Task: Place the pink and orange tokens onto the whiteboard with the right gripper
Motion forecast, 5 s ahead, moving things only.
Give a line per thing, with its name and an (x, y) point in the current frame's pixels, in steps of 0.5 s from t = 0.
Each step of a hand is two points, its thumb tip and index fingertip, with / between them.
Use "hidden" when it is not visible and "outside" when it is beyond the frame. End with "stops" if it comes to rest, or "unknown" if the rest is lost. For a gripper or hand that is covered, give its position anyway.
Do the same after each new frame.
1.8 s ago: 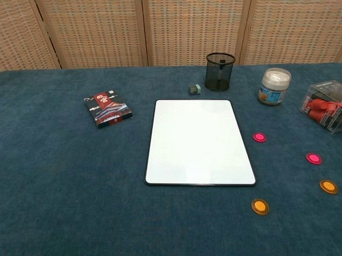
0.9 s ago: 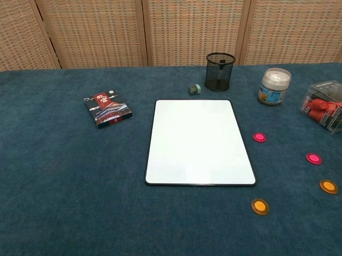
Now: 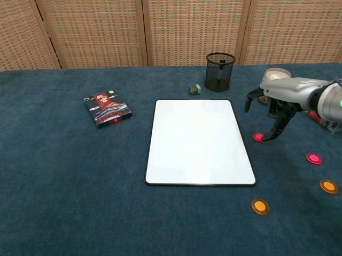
pink token: (260, 137) (260, 137) (260, 137) (260, 137) (260, 138) (244, 125) (203, 124) (179, 137) (176, 146) stops
right robot hand: (262, 139)/(246, 111) (259, 142)/(250, 124) (261, 143)/(252, 129) (263, 144)/(255, 132) (265, 144)/(259, 133) (249, 132)/(244, 120) (207, 130)/(203, 119) (186, 140)/(179, 122) (219, 141)/(206, 119) (288, 146)/(274, 127) (315, 165)/(301, 146)

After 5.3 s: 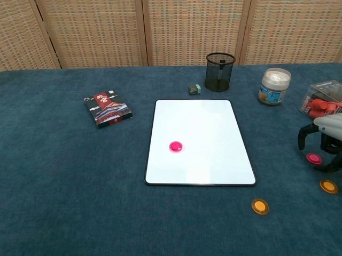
pink token: (314, 158) (314, 158) (314, 160) (293, 151) (249, 133) (216, 132) (212, 138) stops
right robot hand: (315, 167)/(301, 149) (320, 168)/(307, 150) (320, 167)/(310, 155) (298, 158)/(290, 145) (253, 140)/(248, 128) (225, 137)/(219, 122) (248, 144)/(237, 124) (313, 167)/(298, 146) (335, 187)/(320, 167) (333, 194)/(318, 174) (332, 196)/(317, 177)

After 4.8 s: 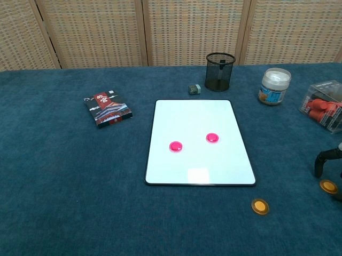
orange token: (329, 186) (328, 187) (330, 188) (294, 158) (242, 159) (211, 159) stops
right robot hand: (333, 196)/(318, 177) (330, 197)/(316, 179) (328, 198)/(320, 183) (292, 168)/(286, 155) (241, 162)/(234, 147) (215, 160)/(207, 143) (247, 175)/(233, 155) (283, 216)/(264, 192) (275, 216)/(257, 192) (269, 218)/(253, 196) (268, 220)/(255, 200)

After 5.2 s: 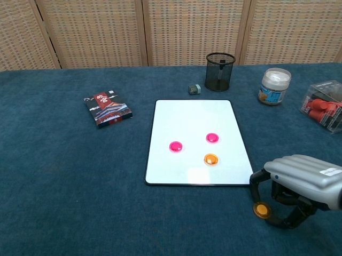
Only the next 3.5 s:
orange token: (262, 210) (239, 193) (205, 175) (187, 169) (184, 167) (181, 167) stops
right robot hand: (268, 220)/(257, 202) (243, 203)/(234, 186) (209, 184)/(202, 168) (191, 178)/(185, 163) (187, 175)/(183, 161) (183, 175)/(180, 161) (181, 169)/(175, 151) (178, 159)/(167, 135)

